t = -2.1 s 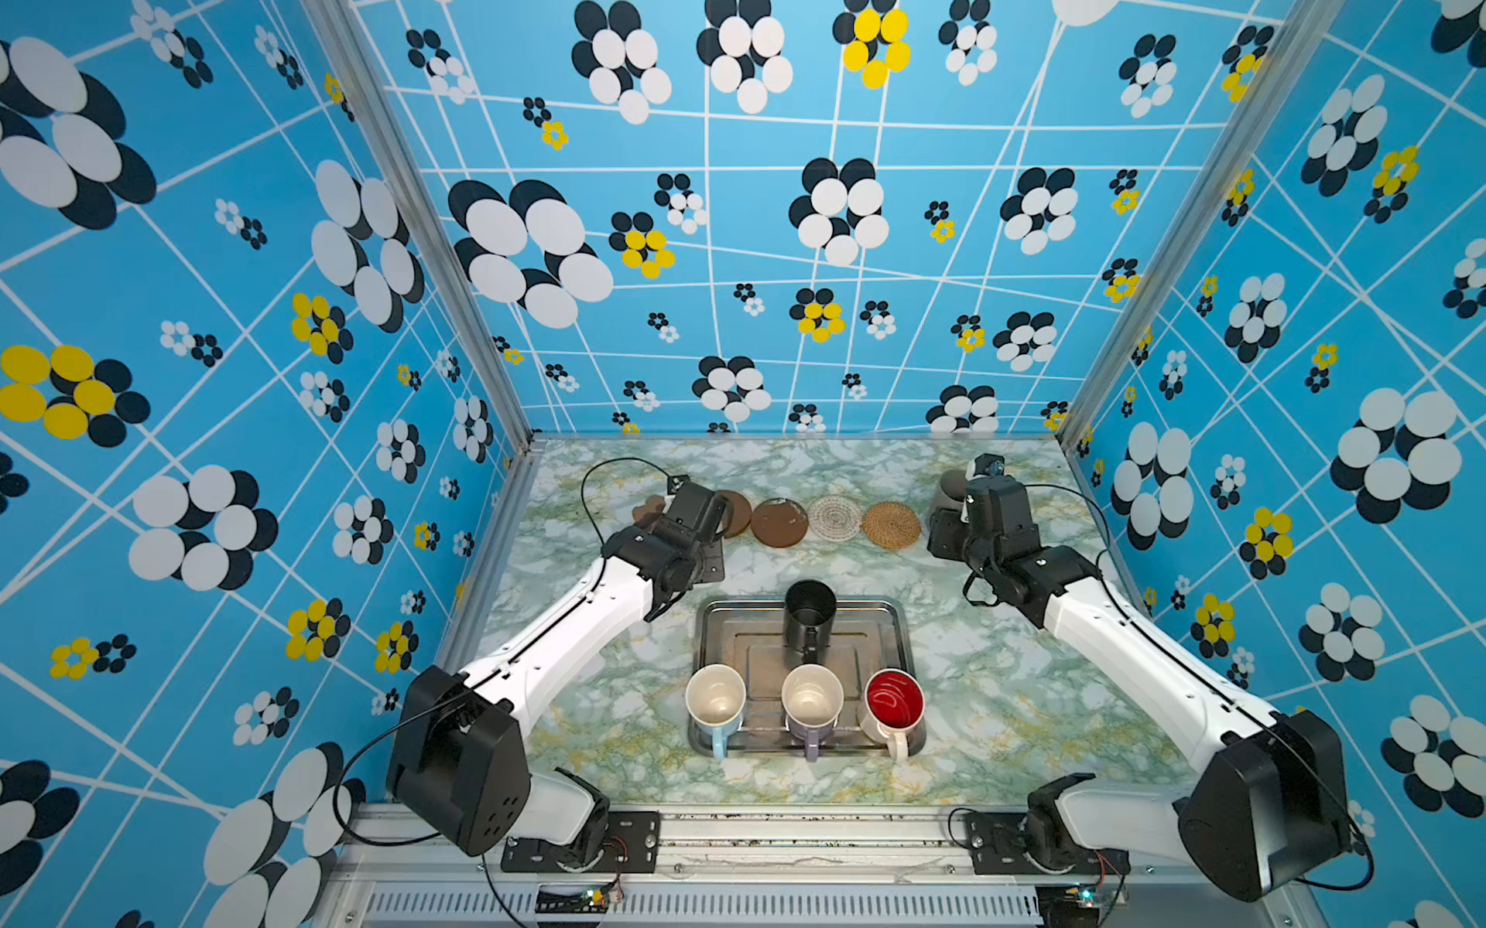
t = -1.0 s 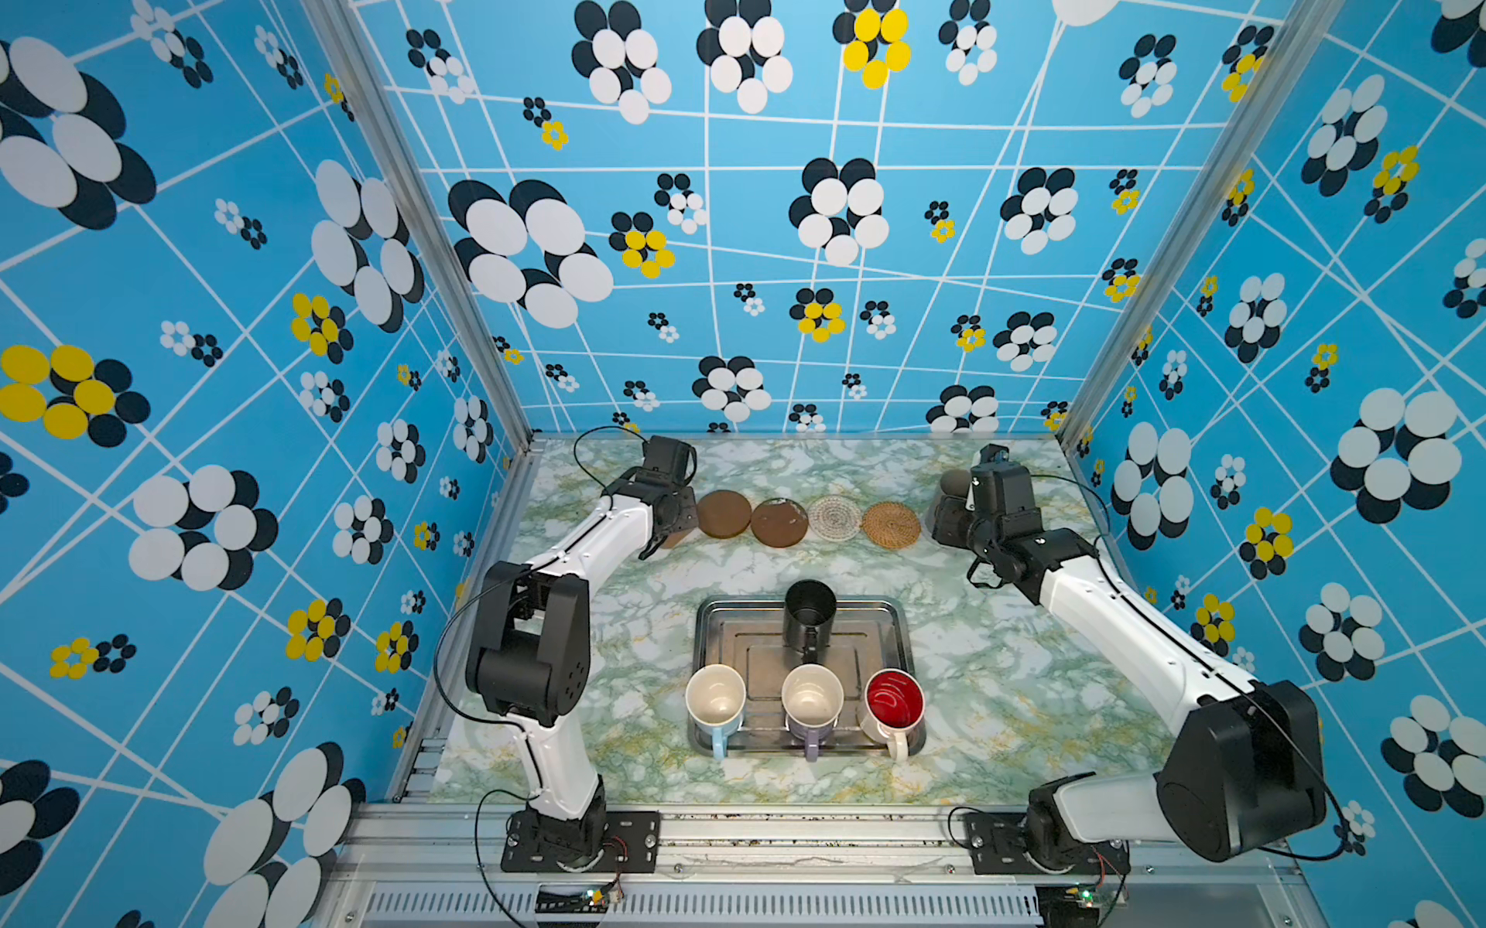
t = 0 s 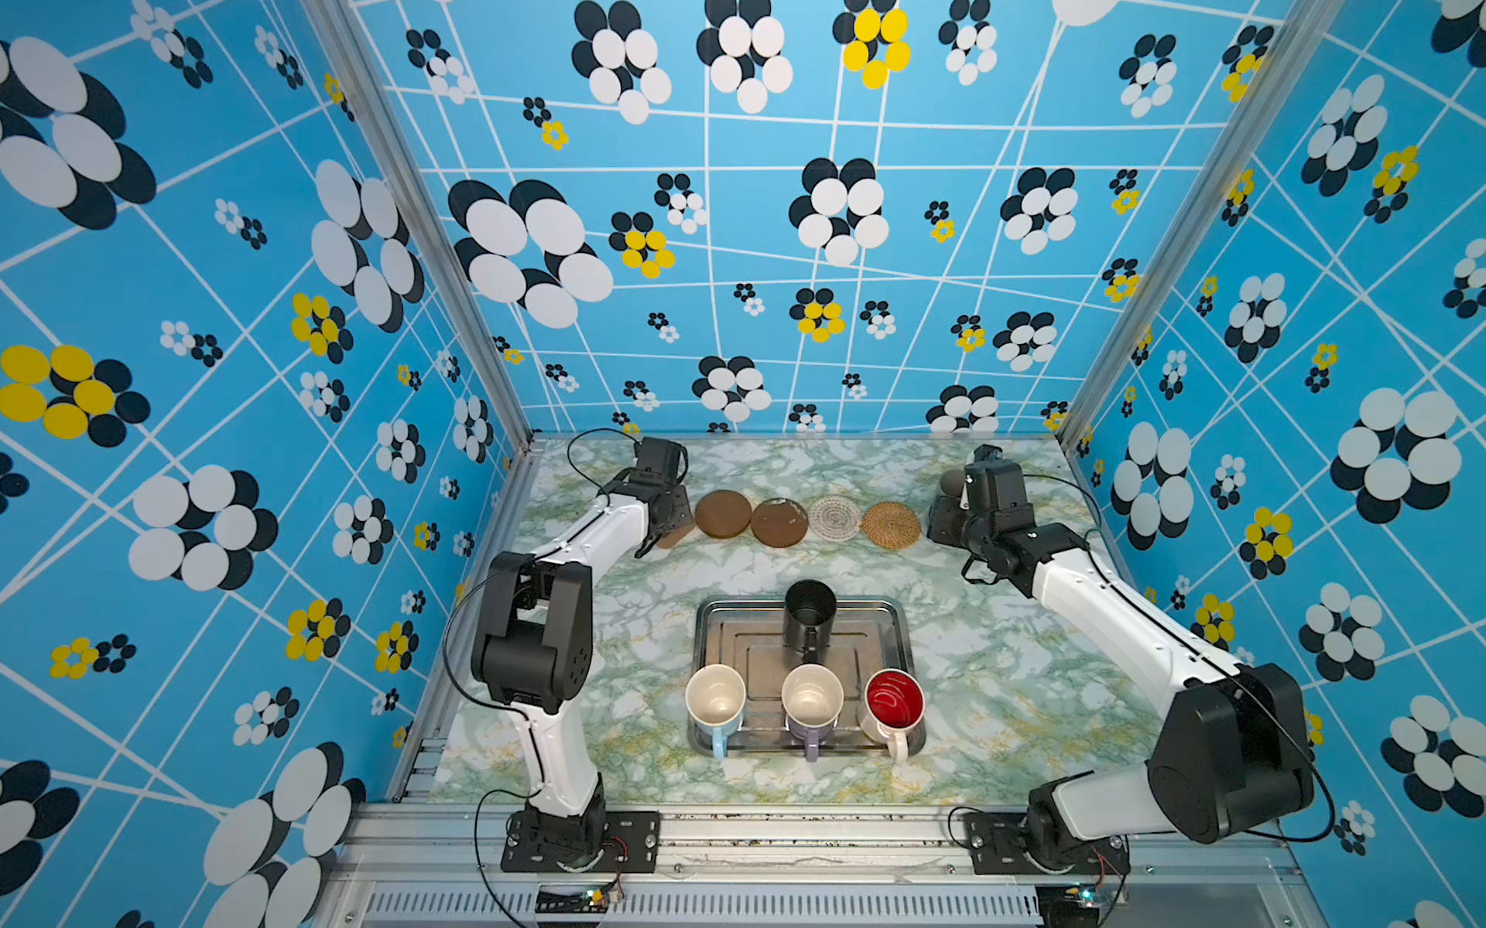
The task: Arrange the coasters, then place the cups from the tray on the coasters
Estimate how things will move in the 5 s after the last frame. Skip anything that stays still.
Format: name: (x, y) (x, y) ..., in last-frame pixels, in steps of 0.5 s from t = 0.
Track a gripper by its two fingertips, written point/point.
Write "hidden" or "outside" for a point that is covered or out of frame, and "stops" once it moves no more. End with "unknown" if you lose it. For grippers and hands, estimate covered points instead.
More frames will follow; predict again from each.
black mug: (808, 617) (808, 617) (808, 617) (808, 617) (808, 617) (808, 617) (808, 617) (808, 617) (806, 615) (825, 586) (872, 518)
robot's left gripper: (660, 513)/(669, 511) (661, 515)/(670, 513) (654, 524)/(684, 517) (650, 497)/(687, 489) (644, 509)/(683, 500) (648, 530)/(685, 522) (659, 536)/(695, 531) stops
robot's right gripper: (932, 511)/(964, 518) (931, 511)/(964, 518) (929, 511)/(964, 518) (907, 512)/(942, 516) (846, 580)/(877, 573) (817, 639)/(849, 631) (805, 650)/(837, 643) (799, 646)/(823, 641) (809, 642)/(817, 640) (829, 615)/(838, 613) (879, 536)/(888, 536)

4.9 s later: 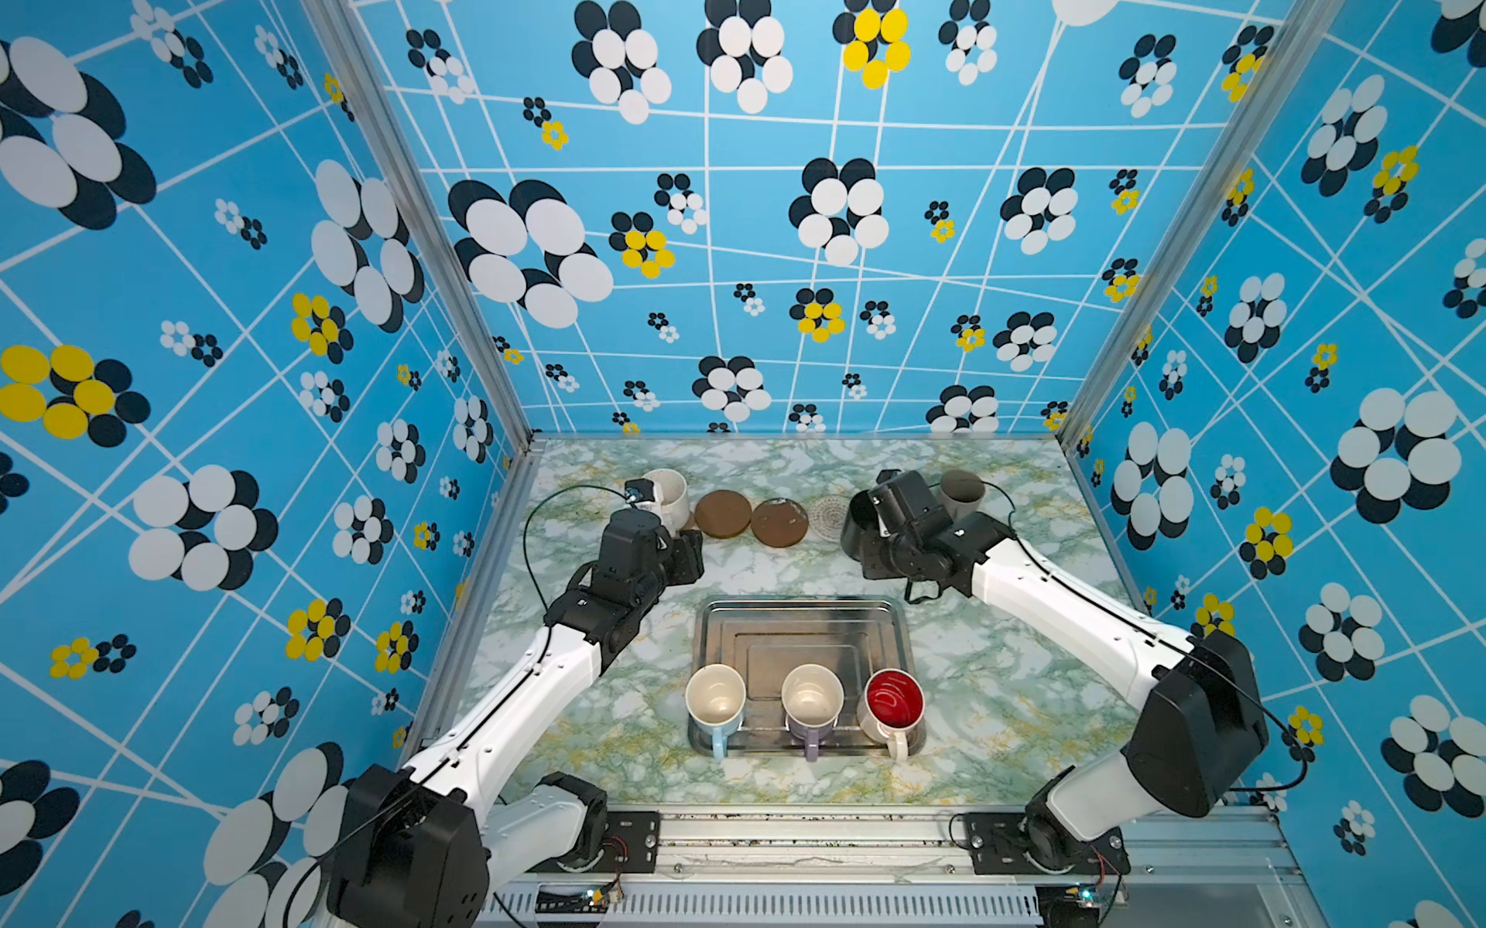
black mug: (868, 522) (887, 502) stops
robot's left gripper: (667, 540)/(701, 535) (668, 542)/(702, 538) (669, 540)/(703, 536) (670, 540)/(703, 536) (670, 540)/(703, 535) (670, 540)/(703, 536) (662, 539)/(696, 534) (665, 532)/(701, 528) (683, 615)/(724, 622) (681, 706)/(726, 720) (700, 739)/(740, 749)
robot's right gripper: (870, 553)/(879, 552) (895, 516)/(903, 517) (891, 518)/(898, 518) (895, 517)/(903, 517) (895, 524)/(903, 524) (894, 525)/(903, 526) (887, 517)/(917, 518) (883, 474)/(913, 479) (873, 496)/(901, 503) (868, 497)/(898, 505) (862, 503)/(892, 511)

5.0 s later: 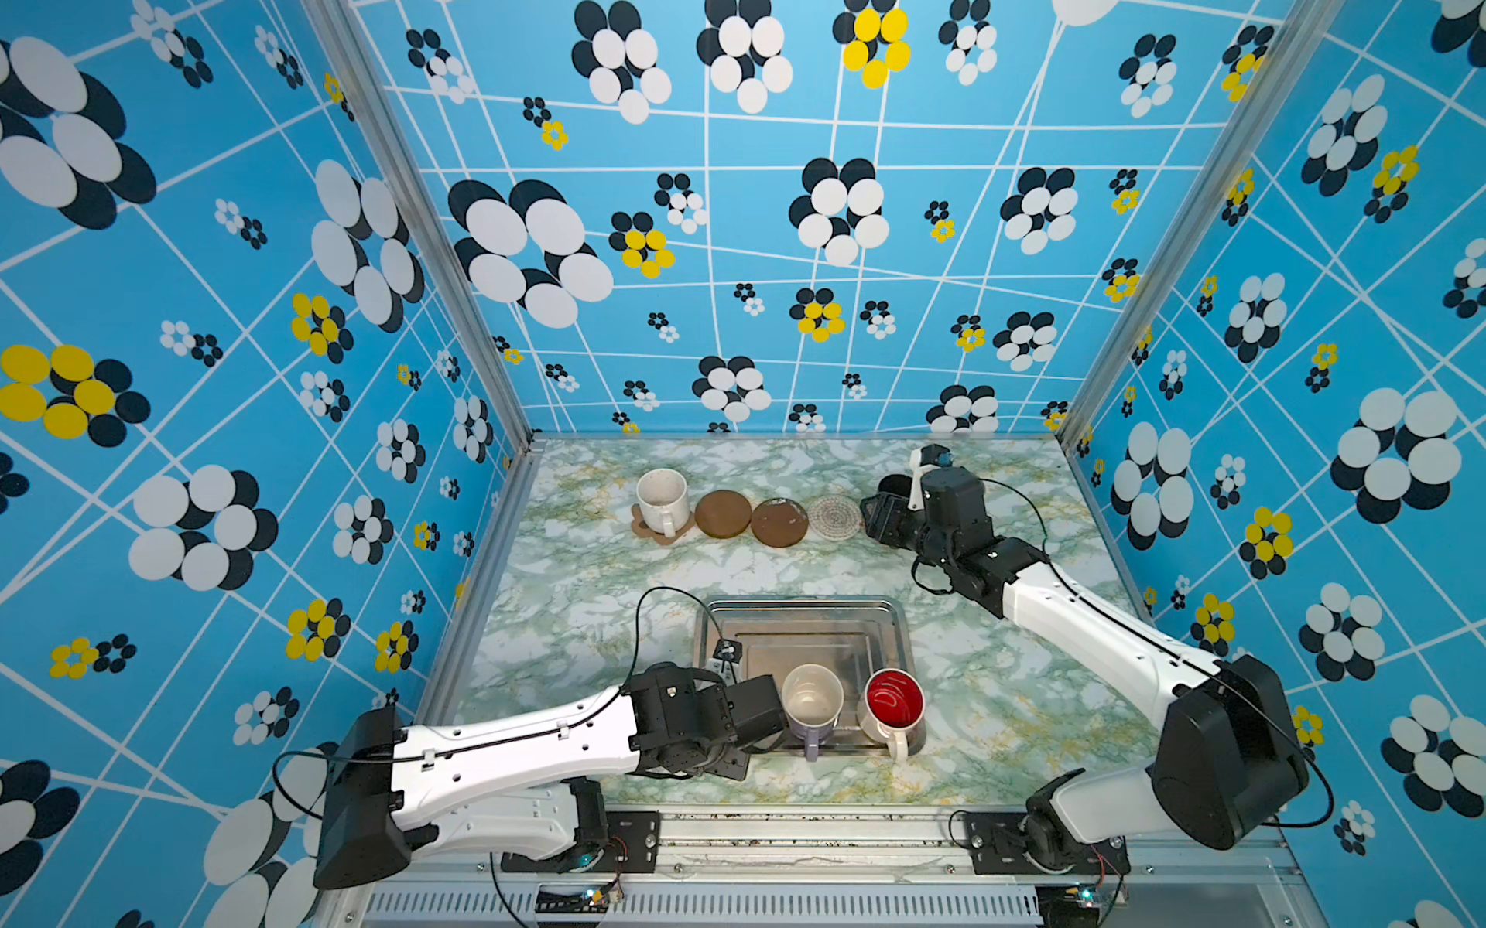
robot's left gripper: (700, 739)/(740, 749) (703, 743)/(734, 746) (708, 737)/(725, 738) (713, 733)/(723, 733) (720, 726)/(728, 727) (722, 707)/(731, 708) (706, 666)/(715, 666) (705, 623)/(713, 623) (714, 577)/(722, 577) (713, 540)/(720, 539) (717, 513)/(724, 513)

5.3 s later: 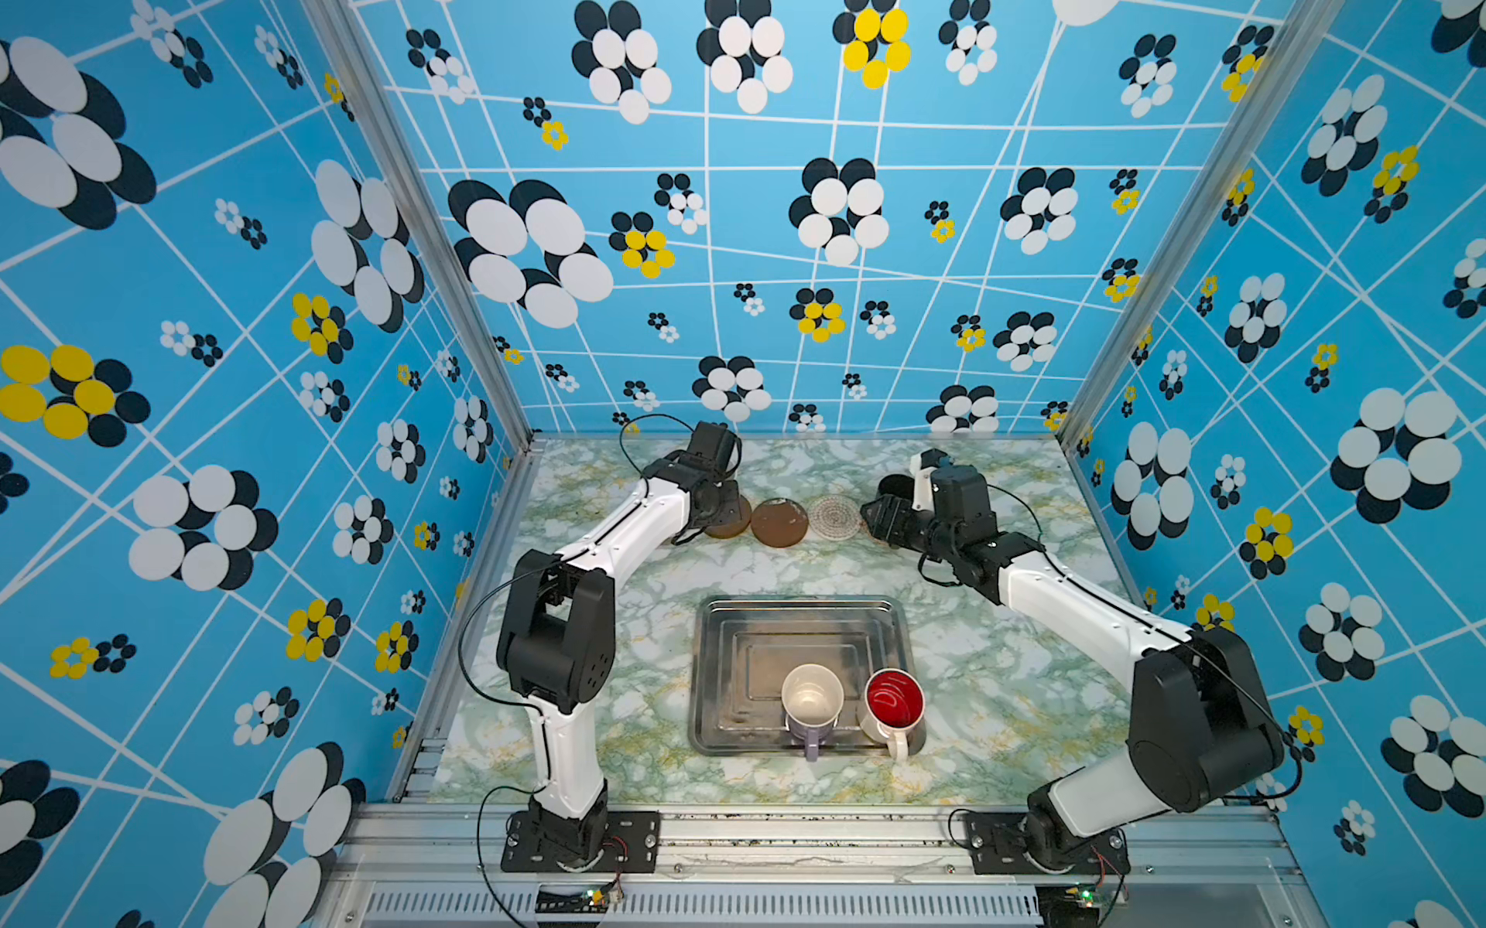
robot's left gripper: (715, 511)/(722, 510) (717, 511)/(723, 510) (720, 513)/(726, 512) (720, 515)/(726, 514) (718, 516)/(724, 515) (718, 516)/(725, 515) (718, 515)/(725, 514) (718, 514)/(725, 514) (712, 512)/(731, 510) (700, 500)/(727, 498) (711, 498)/(749, 497)

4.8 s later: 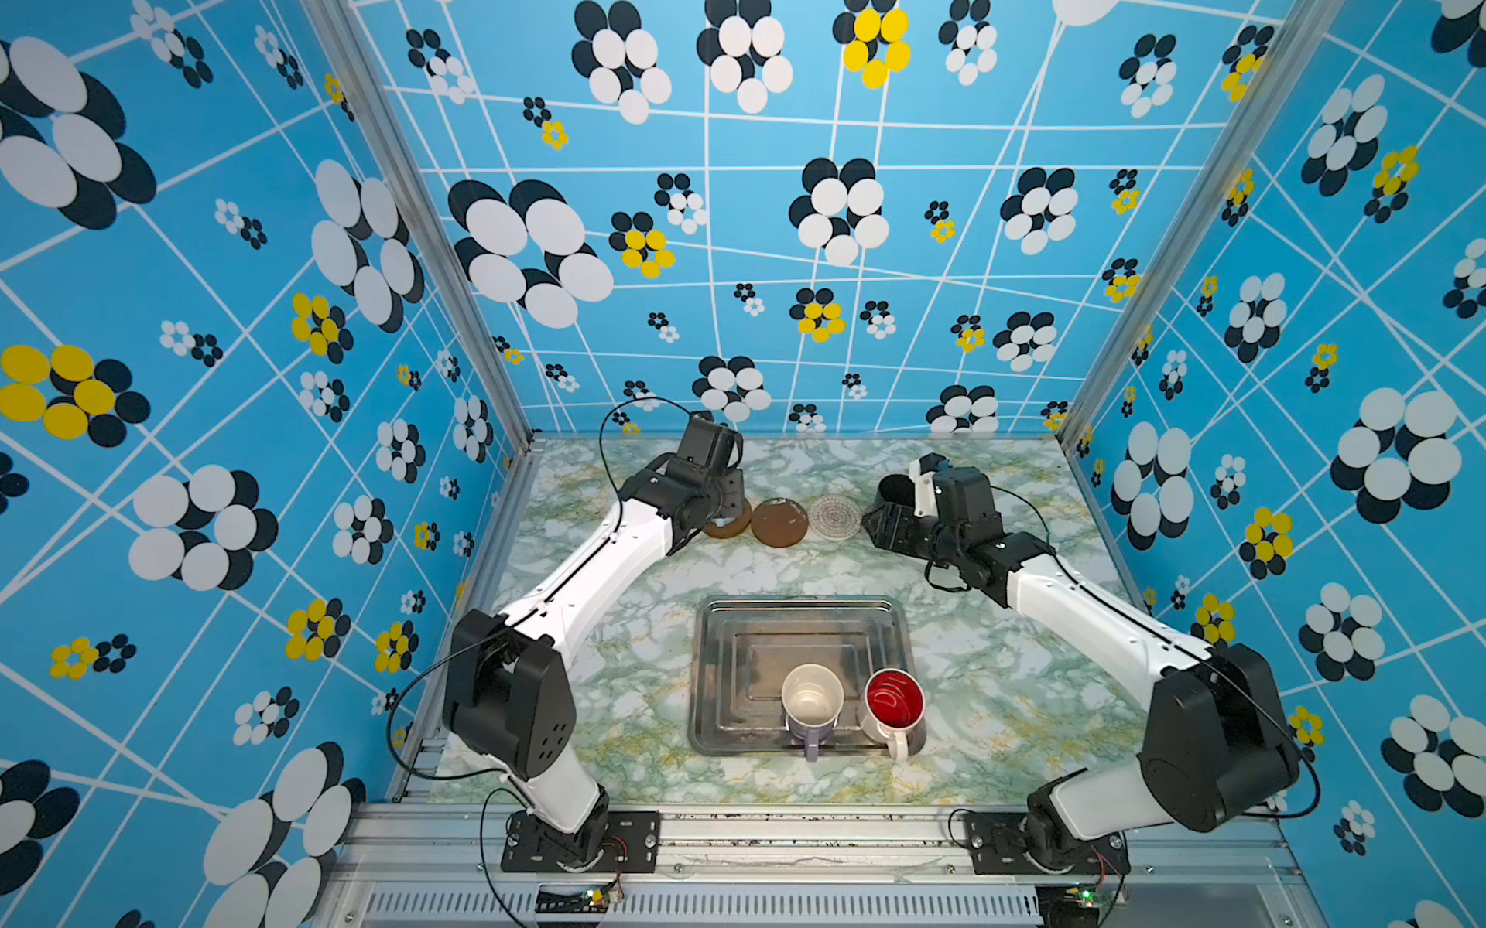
robot's left gripper: (703, 492)/(737, 490) (720, 520)/(761, 520) (709, 530)/(754, 530) stops
robot's right gripper: (863, 520)/(893, 527) (889, 521)/(932, 524) (882, 598)/(933, 586) (906, 690)/(955, 671) (894, 733)/(942, 715) (881, 742)/(925, 731) (882, 744)/(914, 739) (891, 743)/(911, 740) (890, 735)/(907, 733) (892, 732)/(901, 731) (902, 724)/(911, 723)

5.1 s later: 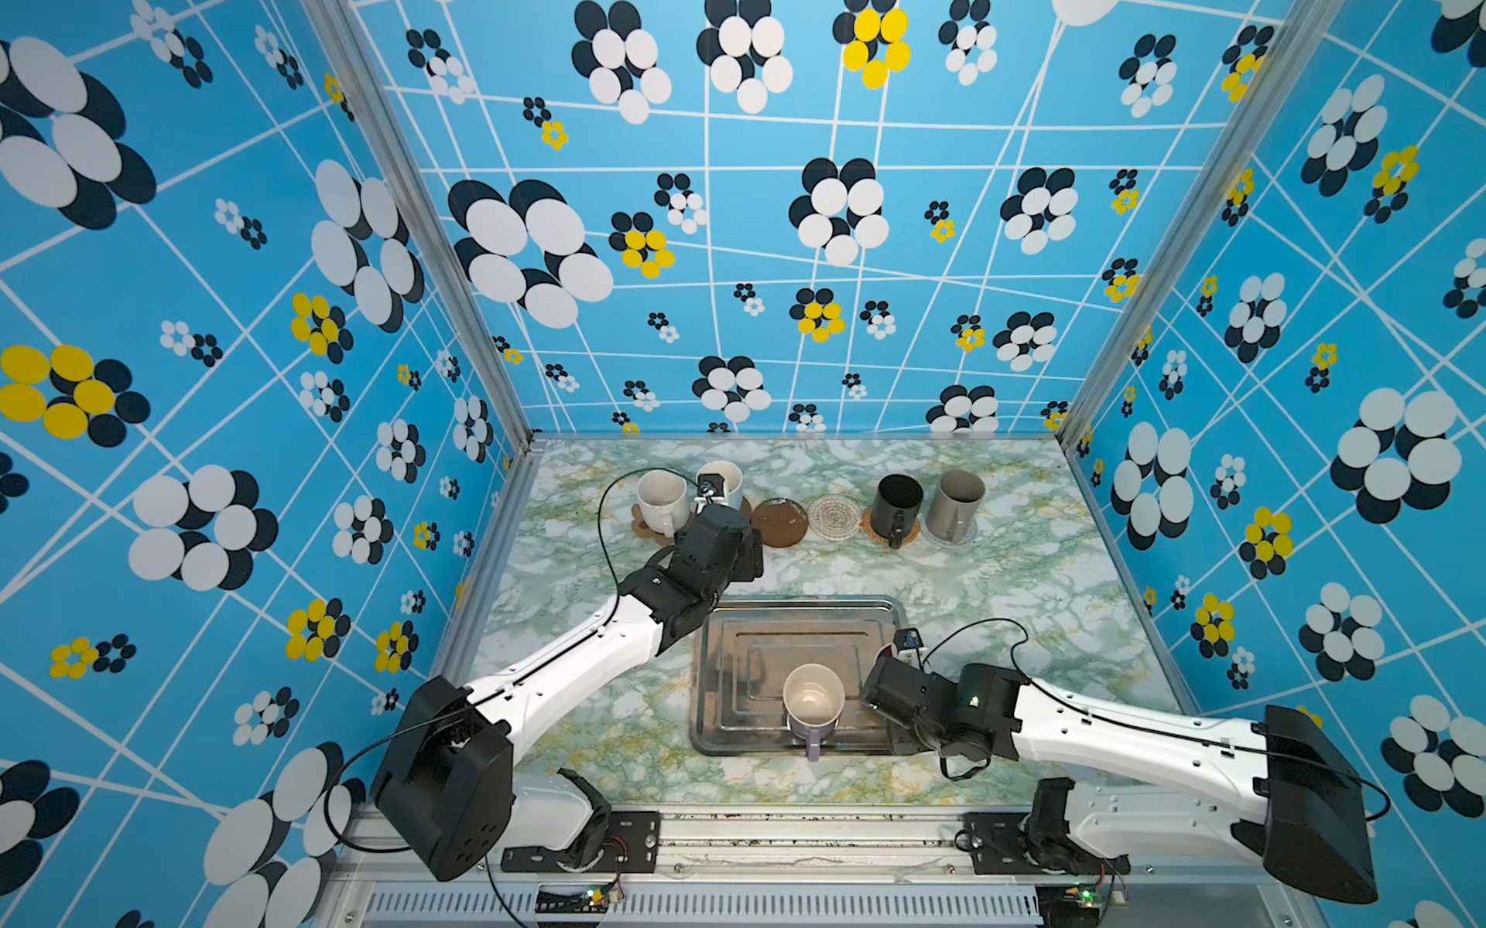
white mug with red interior: (896, 684) (894, 668) (885, 640) (862, 598) (849, 548) (846, 518) (836, 502) stops
robot's right gripper: (903, 721)/(912, 719) (901, 707)/(910, 705) (891, 680)/(900, 678) (870, 635)/(879, 632) (855, 582)/(863, 580) (849, 550)/(856, 548) (837, 529)/(845, 527) stops

